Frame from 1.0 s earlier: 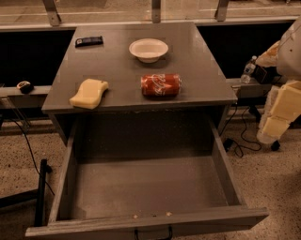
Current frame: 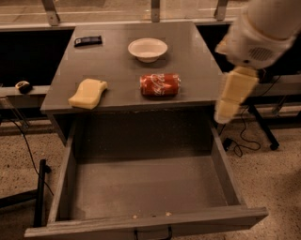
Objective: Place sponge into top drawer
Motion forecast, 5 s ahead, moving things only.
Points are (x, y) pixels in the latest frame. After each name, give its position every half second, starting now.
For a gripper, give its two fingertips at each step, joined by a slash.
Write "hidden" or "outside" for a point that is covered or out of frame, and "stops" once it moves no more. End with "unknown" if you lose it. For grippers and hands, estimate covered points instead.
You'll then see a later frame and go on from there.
yellow sponge: (89, 94) (89, 94) (89, 94) (89, 94) (89, 94) (88, 94) (87, 95) (86, 93) (102, 90) (134, 118) (135, 127)
robot gripper with yellow fingers: (221, 120)/(217, 49) (173, 119)/(172, 49) (136, 115)/(138, 48) (112, 108)/(117, 46) (93, 111)/(101, 51) (84, 114)/(91, 63) (85, 112)/(88, 83) (89, 108)/(91, 79) (109, 109)/(106, 75) (140, 134)/(136, 100) (142, 143)/(137, 110)

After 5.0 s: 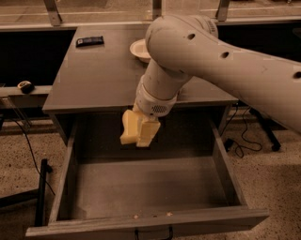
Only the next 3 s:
yellow sponge: (135, 127) (141, 160) (142, 170) (141, 173) (140, 173) (139, 175) (140, 176)
robot gripper with yellow fingers: (142, 143)/(137, 110) (147, 175)/(142, 143) (146, 186)/(142, 154) (144, 189)/(142, 157) (143, 189)/(141, 157) (144, 195)/(139, 150) (148, 198)/(142, 138)

